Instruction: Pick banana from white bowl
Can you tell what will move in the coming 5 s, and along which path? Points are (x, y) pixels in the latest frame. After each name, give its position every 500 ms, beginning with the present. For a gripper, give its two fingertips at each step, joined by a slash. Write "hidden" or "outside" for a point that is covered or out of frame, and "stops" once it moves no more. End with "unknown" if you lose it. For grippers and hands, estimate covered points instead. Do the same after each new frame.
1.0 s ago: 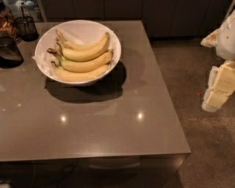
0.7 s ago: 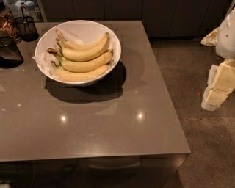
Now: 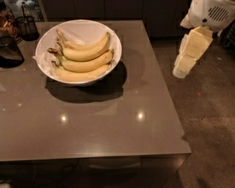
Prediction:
robot gripper: (179, 76)/(181, 25) (158, 62)/(162, 15) (149, 56)/(153, 10) (126, 47)/(128, 2) (114, 47)/(116, 3) (106, 47)/(108, 5) (95, 48)/(97, 9) (92, 50)/(92, 16) (89, 55)/(89, 24) (86, 57)/(87, 30) (84, 60)/(85, 35)

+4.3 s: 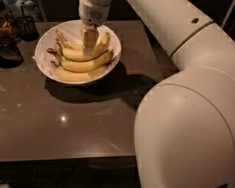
yellow banana: (85, 52) (85, 52) (85, 52) (85, 52) (84, 52) (83, 51) (83, 47) (83, 40) (81, 34) (78, 34) (75, 37)
robot gripper: (87, 56)/(87, 28) (85, 59)/(85, 33) (83, 62)/(84, 38) (82, 64)/(82, 43) (82, 63)/(82, 45) (82, 63)/(82, 47) (82, 58)/(83, 44) (83, 50)/(84, 37) (82, 44)/(83, 32) (78, 45)/(81, 32) (75, 50)/(79, 36)

